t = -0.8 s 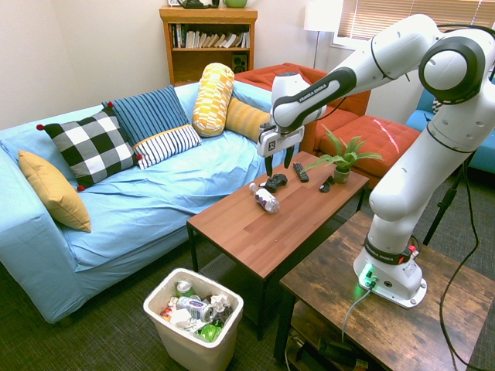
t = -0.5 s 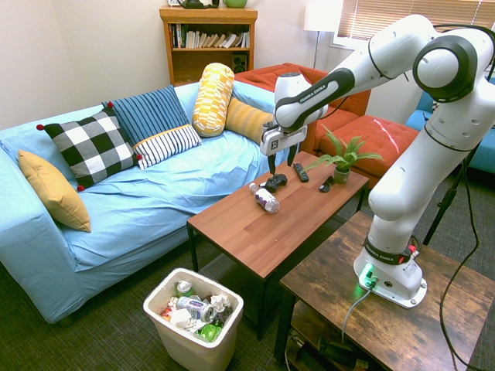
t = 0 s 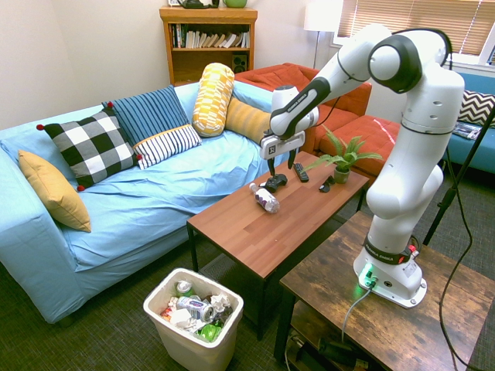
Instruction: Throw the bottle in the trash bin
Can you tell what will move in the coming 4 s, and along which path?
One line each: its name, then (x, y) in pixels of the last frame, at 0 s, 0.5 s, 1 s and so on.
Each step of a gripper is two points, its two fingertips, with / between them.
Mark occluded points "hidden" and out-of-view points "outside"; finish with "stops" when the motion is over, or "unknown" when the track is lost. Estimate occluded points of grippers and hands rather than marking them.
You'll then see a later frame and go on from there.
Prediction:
clear plastic bottle: (265, 199) (265, 199) (265, 199) (265, 199) (261, 197) (249, 191) (231, 202) (206, 244) (197, 254)
robot gripper: (273, 176)/(290, 169) (268, 189)/(284, 182) (266, 196)/(281, 188) (264, 201)/(277, 193) (260, 204)/(271, 195) (247, 197)/(257, 188) (228, 209)/(238, 198) (202, 255)/(211, 240) (192, 265)/(202, 250)

